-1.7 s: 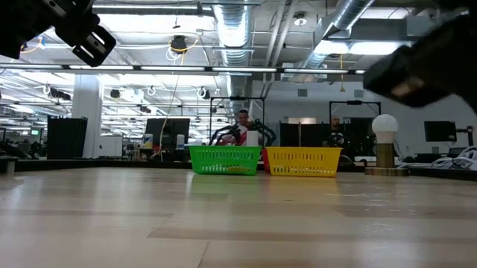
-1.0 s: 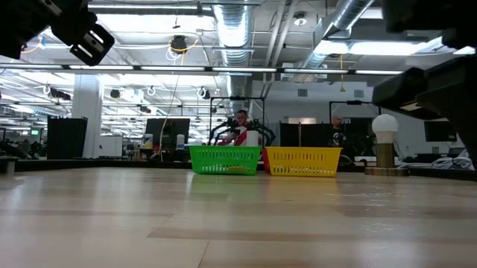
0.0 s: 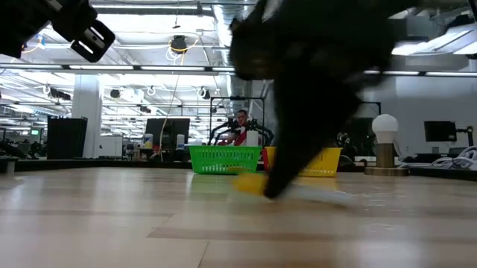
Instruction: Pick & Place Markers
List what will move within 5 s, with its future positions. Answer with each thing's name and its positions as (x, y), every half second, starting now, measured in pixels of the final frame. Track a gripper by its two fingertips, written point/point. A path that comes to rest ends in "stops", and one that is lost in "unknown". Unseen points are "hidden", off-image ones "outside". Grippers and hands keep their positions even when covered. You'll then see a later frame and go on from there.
white marker with yellow cap: (294, 191) (224, 44) hidden hidden hidden hidden hidden hidden hidden hidden hidden
robot's left gripper: outside outside outside outside (158, 3)/outside outside outside outside outside stops
robot's right gripper: (274, 192)/(275, 192) (213, 51)/(215, 56) outside outside outside outside outside outside outside outside outside

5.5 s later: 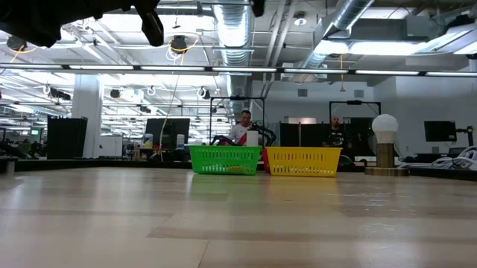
white marker with yellow cap: hidden hidden (192, 6) (221, 37) (238, 91) (233, 116) (226, 136) (221, 154) (226, 168) stops
robot's left gripper: outside outside outside (227, 41)/(227, 38) (245, 111)/(246, 110) (234, 131)/(234, 131) (225, 145)/(225, 145) (224, 156)/(224, 155) (226, 140)/(227, 136) (226, 60)/(228, 50) outside
robot's right gripper: outside outside outside/(299, 1) outside/(336, 3) outside/(360, 4) (363, 23)/(359, 34) (360, 35)/(358, 45) (360, 30)/(357, 40) stops

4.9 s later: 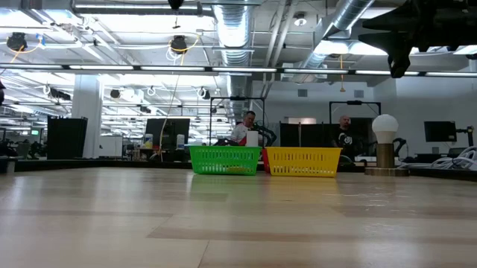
robot's left gripper: outside outside outside (124, 22)/(110, 3) (115, 25)/(101, 7) (118, 45)/(105, 28) (122, 61)/(112, 47) stops
robot's right gripper: (361, 28)/(357, 38) (361, 27)/(357, 38) (361, 26)/(357, 37) (364, 19)/(359, 30) (368, 7)/(363, 19) (384, 15)/(378, 26) (377, 43)/(371, 53) (376, 54)/(371, 64) stops

